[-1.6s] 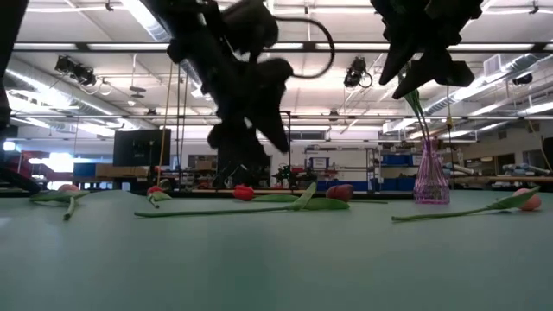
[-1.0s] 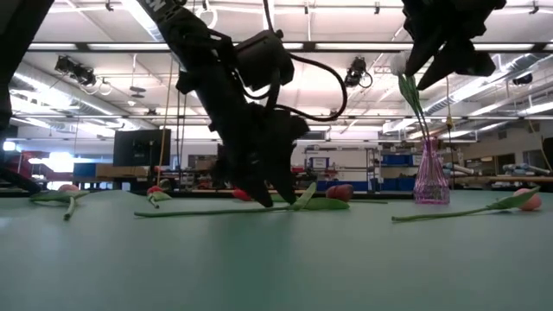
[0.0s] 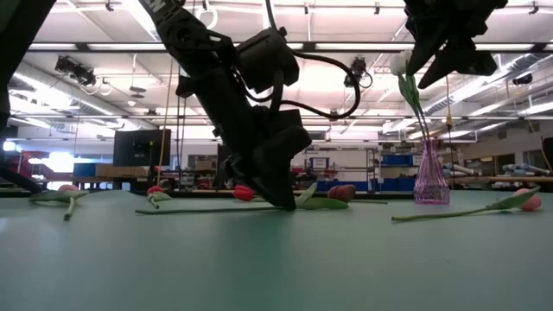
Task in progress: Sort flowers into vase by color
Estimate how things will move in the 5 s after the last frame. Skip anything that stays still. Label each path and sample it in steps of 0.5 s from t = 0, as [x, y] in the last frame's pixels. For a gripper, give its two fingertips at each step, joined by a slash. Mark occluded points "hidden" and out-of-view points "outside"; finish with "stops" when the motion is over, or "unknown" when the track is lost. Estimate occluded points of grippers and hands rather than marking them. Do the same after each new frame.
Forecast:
dark red tulip: [277, 204] [284, 131] [291, 69] [298, 47] [304, 24] [335, 33] [374, 39] [425, 49] [452, 58] [441, 67] [429, 76]
robot's left gripper: [277, 227]/[285, 229] [286, 170]/[287, 169] [313, 49]/[313, 48] [322, 2]/[322, 1] [323, 1]/outside outside outside outside stops
robot's right gripper: [409, 75]/[420, 88] [386, 59]/[397, 74] outside/[354, 19] outside/[331, 4] outside [341, 15]/[342, 16] [374, 13]/[374, 14] [425, 40]/[425, 40] [450, 37]/[451, 37] [435, 42]/[436, 42] [422, 62]/[425, 63]

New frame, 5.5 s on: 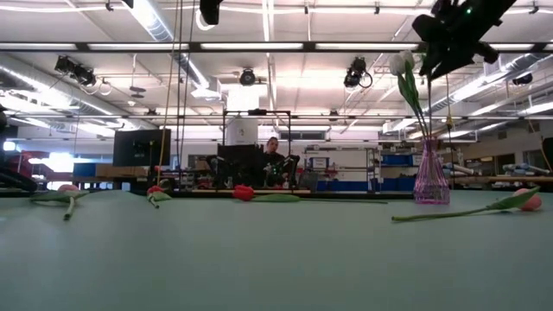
dark red tulip: [429, 91] [424, 107] [418, 105] stops
robot's left gripper: outside outside outside outside [206, 66]/[217, 46] [21, 96]/[54, 90] outside outside outside outside [131, 73]/[132, 72]
robot's right gripper: [419, 76]/[430, 80] [440, 60]/[455, 69] outside/[431, 20] outside outside outside outside outside outside outside outside/[396, 1]

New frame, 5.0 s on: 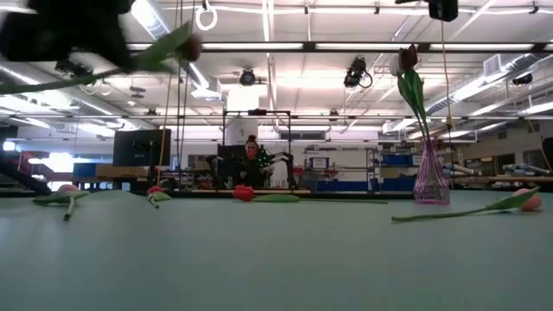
dark red tulip: [121, 67] [224, 36] [305, 12] [300, 14] [295, 16] [359, 30] [411, 36] [430, 44] [427, 53] [425, 61] [426, 62]
robot's left gripper: [131, 73]/[132, 72] [288, 19]/[289, 18] outside outside outside [276, 7]/outside outside outside stops
robot's right gripper: outside/[396, 1] outside/[376, 6] outside outside outside [350, 6]/[350, 7] [396, 9]/[396, 10] [442, 31]/[443, 31] [426, 45]/[427, 46] [415, 57]/[416, 57] [417, 53]/[417, 53]

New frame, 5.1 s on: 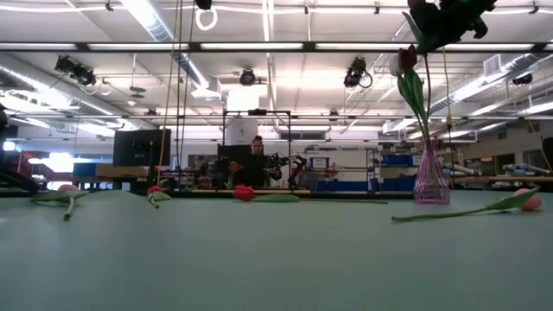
dark red tulip: [426, 62] [427, 63] [429, 62] [426, 90] [424, 107] stops
robot's left gripper: outside outside outside outside outside outside outside [211, 54]/[218, 33] [111, 162]/[136, 154] [65, 186]/[94, 182] [46, 193]/[73, 192]
robot's right gripper: [417, 52]/[418, 53] [419, 53]/[420, 53] [420, 51]/[421, 52] [415, 70]/[423, 71] [421, 50]/[437, 61] outside/[436, 23] [415, 12]/[431, 32] [396, 53]/[418, 69] [418, 37]/[436, 58] [459, 38]/[466, 57] [471, 34]/[473, 53]

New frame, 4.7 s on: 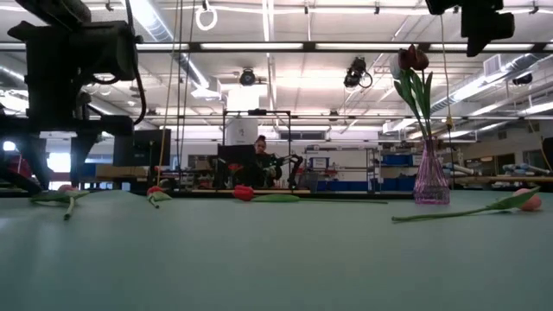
pink tulip: [63, 198] [63, 198] [75, 197] [146, 142] [228, 42] [239, 16] [250, 13] [261, 11] [320, 17] [395, 14] hidden
robot's left gripper: [44, 187]/[72, 186] [52, 200]/[78, 199] [59, 212]/[72, 211] [155, 165]/[156, 164] [246, 7]/[246, 5] outside outside outside outside outside outside
robot's right gripper: [467, 38]/[472, 57] [471, 33]/[473, 53] [463, 36]/[467, 55] [409, 17]/[416, 38] outside outside outside outside outside outside outside

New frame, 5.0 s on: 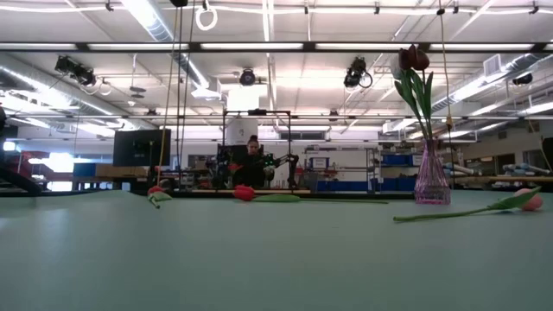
robot's right gripper: outside outside outside outside outside outside outside outside/[465, 21] [500, 114]/[537, 127] [469, 170]/[507, 176] [483, 214]/[512, 216]

